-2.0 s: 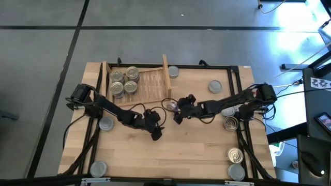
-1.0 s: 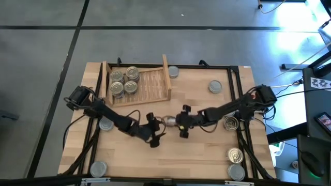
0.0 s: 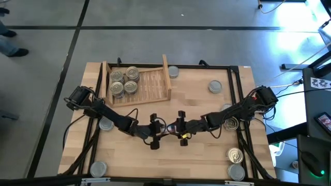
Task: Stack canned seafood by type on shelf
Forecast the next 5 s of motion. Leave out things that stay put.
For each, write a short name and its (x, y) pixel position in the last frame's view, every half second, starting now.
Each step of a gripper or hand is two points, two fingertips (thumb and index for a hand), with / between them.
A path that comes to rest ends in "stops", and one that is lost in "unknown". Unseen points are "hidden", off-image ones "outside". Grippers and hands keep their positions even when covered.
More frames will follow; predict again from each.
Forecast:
purple-label seafood can: (170, 129) (168, 129) (164, 128) (163, 128) (163, 129) (161, 132) (154, 125) (147, 116) (146, 105) (147, 95) (152, 108)
robot's left gripper: (169, 127)/(169, 134) (167, 129)/(168, 134) (162, 127)/(164, 132) (162, 128)/(164, 133) (162, 129)/(164, 134) (160, 132)/(162, 138) (153, 125)/(156, 130) (146, 117)/(148, 121) (147, 108)/(150, 111) (142, 88)/(146, 90) (153, 110)/(156, 113)
robot's right gripper: (169, 133)/(169, 127) (170, 137)/(169, 123) (177, 135)/(176, 123) (181, 133)/(180, 122) (182, 133)/(180, 121) (182, 134)/(180, 123) (180, 131)/(179, 120) (177, 130)/(177, 119) (174, 123)/(175, 112) stops

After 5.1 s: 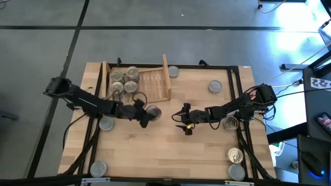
purple-label seafood can: (153, 113) (160, 122) (161, 121) (160, 120) (158, 119) (158, 118) (158, 117) (158, 118) (159, 117) (160, 117) (164, 117)
robot's left gripper: (153, 114)/(156, 117) (160, 123)/(163, 125) (161, 121)/(164, 125) (156, 118)/(160, 123) (154, 117)/(158, 122) (151, 117)/(154, 123) (150, 113)/(153, 120) (151, 112)/(154, 119) (152, 111)/(155, 118) stops
robot's right gripper: (176, 125)/(175, 114) (179, 132)/(178, 121) (179, 132)/(177, 121) (176, 131)/(174, 120) (175, 130)/(174, 119) (175, 130)/(173, 118) (174, 129)/(172, 117) (173, 128)/(171, 117) (166, 125)/(168, 114) (157, 120)/(160, 112) (163, 121)/(164, 115)

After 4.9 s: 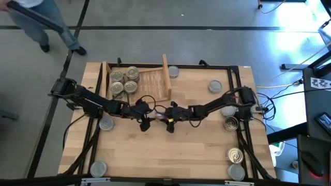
purple-label seafood can: (161, 116) (169, 116) (175, 116) (171, 119) (170, 118) (169, 119) (169, 118) (165, 121) (158, 116) (148, 105) (141, 96)
hand on the left: (11, 4)/(11, 11) outside outside outside outside outside outside outside (4, 37)/(1, 40) stops
hand on the right: outside outside (18, 17)/(23, 22) (1, 25)/(2, 31) (38, 11)/(46, 15) (51, 22)/(59, 24) (56, 21)/(64, 25) (62, 21)/(69, 25) (60, 18)/(67, 21) stops
robot's left gripper: (153, 111)/(156, 119) (161, 116)/(161, 126) (167, 120)/(164, 125) (168, 121)/(165, 122) (168, 121)/(165, 122) (169, 120)/(166, 121) (169, 119)/(167, 122) (165, 122)/(164, 127) (157, 116)/(159, 123) (149, 106)/(152, 113) (135, 92)/(139, 98)
robot's right gripper: (160, 121)/(161, 115) (175, 115)/(175, 110) (175, 119)/(174, 116) (170, 122)/(169, 121) (170, 122)/(169, 121) (169, 123)/(168, 121) (175, 125)/(171, 121) (181, 112)/(178, 109) (185, 110)/(183, 104) (188, 109)/(187, 100) (187, 109)/(187, 100)

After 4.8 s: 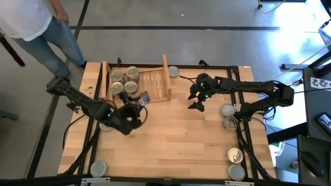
purple-label seafood can: (143, 99) (138, 92) (132, 86) (129, 82) stops
hand on the left: (3, 35)/(1, 38) outside outside outside outside outside outside outside (4, 39)/(1, 41) (5, 42)/(2, 45) outside
hand on the right: (58, 21)/(67, 24) (60, 19)/(67, 22) (61, 17)/(68, 20) (61, 16)/(68, 19) (59, 17)/(66, 20) (56, 25)/(63, 29) (54, 29)/(62, 33) (55, 26)/(63, 30) (57, 23)/(65, 26) (61, 21)/(69, 23) (58, 27)/(66, 31)
robot's left gripper: (141, 98)/(144, 105) (131, 84)/(136, 89) (131, 81)/(134, 86) (131, 83)/(135, 89) (132, 82)/(136, 90) (129, 83)/(133, 91) (143, 97)/(148, 106) (152, 114)/(155, 123) stops
robot's right gripper: (188, 108)/(188, 99) (187, 108)/(187, 99) (186, 108)/(185, 98) (186, 108)/(185, 98) (186, 107)/(185, 98) (186, 107)/(185, 98) (186, 107)/(185, 98) (199, 94)/(204, 85) (213, 83)/(219, 77) (214, 85)/(216, 84) (210, 88)/(211, 87)

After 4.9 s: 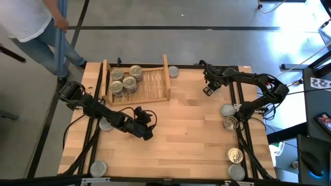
green-label silver can: (214, 87) (205, 93) (192, 101) (186, 113) (185, 113) (178, 115) (164, 126) stops
hand on the left: outside outside (14, 12)/(11, 15) outside (6, 2)/(3, 5) outside (13, 10)/(9, 13) (13, 12)/(10, 18) (54, 12)/(54, 18) (98, 16)/(96, 21) (147, 15)/(144, 20)
hand on the right: (56, 26)/(64, 30) (68, 30)/(75, 34) (65, 33)/(71, 36) (63, 39)/(69, 42) (64, 36)/(70, 39) (74, 22)/(80, 26) (45, 14)/(52, 19) outside outside outside outside
robot's left gripper: (153, 116)/(156, 124) (153, 114)/(157, 123) (153, 115)/(157, 123) (153, 115)/(157, 123) (153, 115)/(157, 123) (153, 115)/(157, 123) (158, 115)/(161, 124) (160, 120)/(163, 129) (167, 119)/(169, 128) (165, 125)/(165, 125) (161, 121)/(161, 121)
robot's right gripper: (211, 88)/(212, 86) (203, 94)/(204, 92) (192, 104)/(193, 102) (185, 115)/(185, 113) (190, 111)/(190, 109) (181, 117)/(181, 115) (165, 126)/(165, 124) (169, 121)/(168, 119) (177, 121)/(176, 118) (175, 122)/(175, 120) (171, 135)/(168, 125)

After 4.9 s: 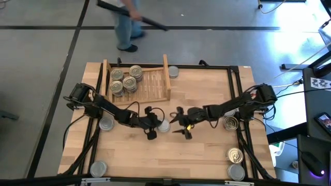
green-label silver can: (163, 126) (163, 123) (163, 120) (163, 119) (169, 118) (174, 116) (172, 114) (170, 113) (169, 115) (165, 112) (161, 108)
hand on the left: (141, 17)/(137, 21) (175, 10)/(172, 14) (202, 4)/(199, 8) outside outside outside outside outside outside outside outside
robot's left gripper: (162, 122)/(162, 122) (158, 119)/(158, 119) (160, 117)/(160, 117) (159, 116)/(159, 116) (160, 115)/(160, 115) (161, 114)/(163, 121) (164, 112)/(164, 122) (164, 110)/(165, 119) (163, 106)/(165, 116) (168, 113)/(168, 119) (156, 101)/(157, 105)
robot's right gripper: (172, 132)/(170, 124) (167, 130)/(163, 121) (168, 125)/(164, 118) (167, 120)/(163, 114) (166, 119)/(164, 115) (175, 119)/(173, 115) (176, 117)/(176, 113) (172, 117)/(172, 113) (172, 118)/(172, 114) (169, 120)/(169, 115) (181, 121)/(181, 108)

